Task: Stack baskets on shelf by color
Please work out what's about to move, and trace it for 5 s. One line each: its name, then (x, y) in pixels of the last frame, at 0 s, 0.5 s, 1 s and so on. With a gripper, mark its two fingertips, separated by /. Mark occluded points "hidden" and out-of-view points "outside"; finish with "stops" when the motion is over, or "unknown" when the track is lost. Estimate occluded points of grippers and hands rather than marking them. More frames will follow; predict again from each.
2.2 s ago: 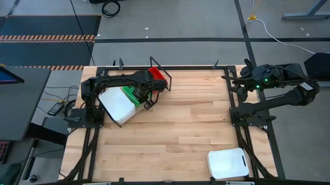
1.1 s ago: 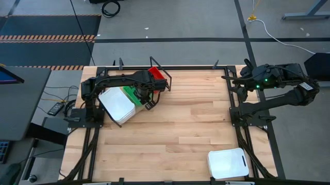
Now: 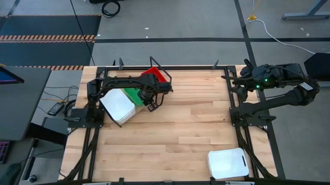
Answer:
robot's left gripper: (143, 100)/(145, 103) (143, 101)/(144, 102) (143, 101)/(144, 102) (143, 101)/(144, 102) (143, 101)/(144, 102) (140, 100)/(142, 103) (151, 96)/(153, 99) (185, 128)/(184, 133) (196, 132)/(195, 138) (178, 110)/(179, 116) (163, 101)/(164, 107)
robot's right gripper: (228, 89)/(231, 84) (228, 89)/(231, 83) (228, 89)/(231, 84) (228, 89)/(231, 84) (228, 89)/(232, 84) (228, 89)/(232, 84) (228, 91)/(231, 85) (232, 90)/(236, 85) (231, 105)/(235, 101) (215, 130)/(218, 124) (210, 156)/(217, 153)

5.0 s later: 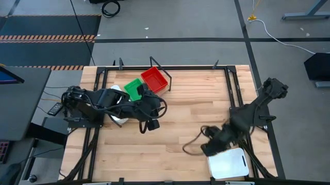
white plastic basket: (228, 163) (228, 163) (226, 163) (198, 148) (170, 133) (168, 131) stops
robot's left gripper: (163, 101)/(164, 107) (163, 104)/(165, 110) (163, 108)/(165, 114) (163, 109)/(165, 115) (163, 109)/(165, 115) (162, 109)/(165, 113) (165, 122)/(168, 127) (174, 137)/(177, 141) (174, 139)/(178, 146) (173, 143)/(177, 150) (174, 145)/(174, 145)
robot's right gripper: (210, 156)/(217, 153) (206, 171)/(215, 169) (201, 170)/(207, 167) (187, 158)/(187, 157) (173, 150)/(173, 150) (175, 148)/(173, 144) (199, 135)/(196, 127) (214, 118)/(213, 110) (220, 112)/(221, 104) stops

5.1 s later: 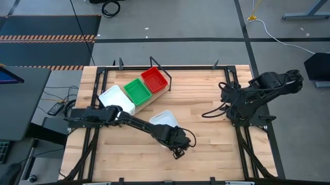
white plastic basket: (167, 129) (148, 114) (134, 100) (128, 93) (115, 97) (113, 99) (114, 100) stops
robot's left gripper: (174, 145)/(174, 145) (165, 133)/(165, 133) (147, 118)/(147, 118) (140, 108)/(140, 108) (125, 111)/(125, 111) (124, 113)/(124, 113) (122, 114)/(122, 114) (127, 115)/(127, 115) (124, 111)/(126, 113) (121, 110)/(123, 112) (121, 114)/(122, 115)

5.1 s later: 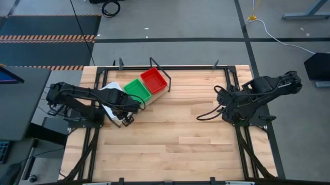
robot's left gripper: (121, 114)/(122, 115) (124, 112)/(126, 114) (126, 109)/(128, 112) (143, 100)/(143, 101) (143, 90)/(143, 90) (121, 91)/(121, 91) (107, 90)/(107, 90) (105, 91)/(105, 91) (115, 98)/(115, 98) (122, 105)/(122, 105) (122, 102)/(122, 103)
robot's right gripper: (217, 112)/(219, 104) (217, 111)/(219, 103) (216, 110)/(218, 103) (216, 105)/(218, 98) (218, 94)/(219, 92) (230, 82)/(230, 82) (221, 88)/(221, 88) (218, 93)/(218, 93) (213, 100)/(213, 100) stops

